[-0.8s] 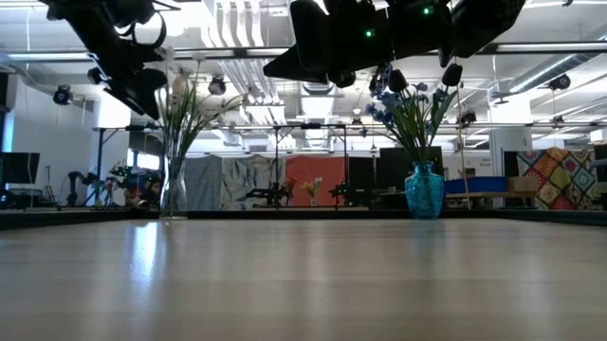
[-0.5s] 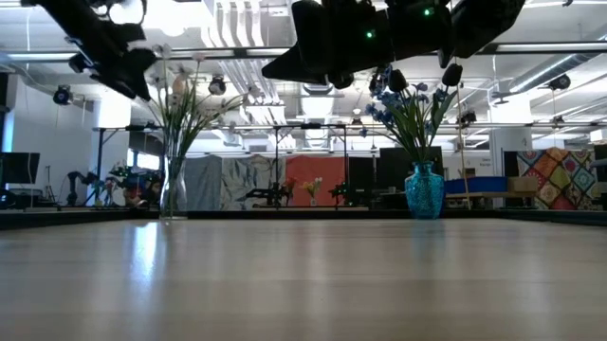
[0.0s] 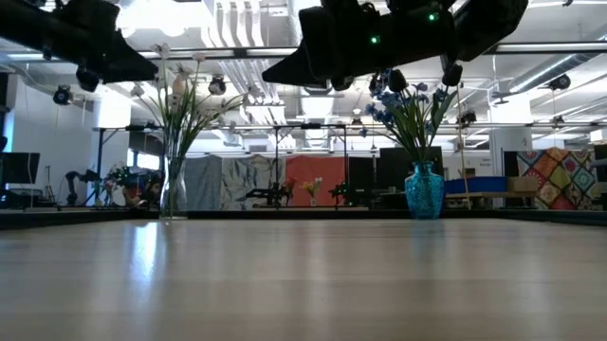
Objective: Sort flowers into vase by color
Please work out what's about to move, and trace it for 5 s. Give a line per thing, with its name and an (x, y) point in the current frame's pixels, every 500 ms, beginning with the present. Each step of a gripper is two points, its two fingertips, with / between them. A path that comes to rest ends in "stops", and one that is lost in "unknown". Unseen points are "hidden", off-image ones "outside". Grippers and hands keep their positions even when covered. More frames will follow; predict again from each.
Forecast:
robot's left gripper: (154, 79)/(157, 74) (175, 73)/(174, 72) (179, 75)/(179, 75) (172, 80)/(172, 80) (160, 79)/(160, 79) (160, 92)/(160, 92) (162, 99)/(162, 99) (164, 107)/(164, 107) (165, 114)/(165, 114) (166, 119)/(166, 119) (166, 121)/(166, 121)
robot's right gripper: (264, 77)/(264, 77) (296, 104)/(296, 104) (393, 87)/(393, 87) (445, 97)/(445, 97) (467, 109)/(467, 109) (468, 101)/(468, 101) stops

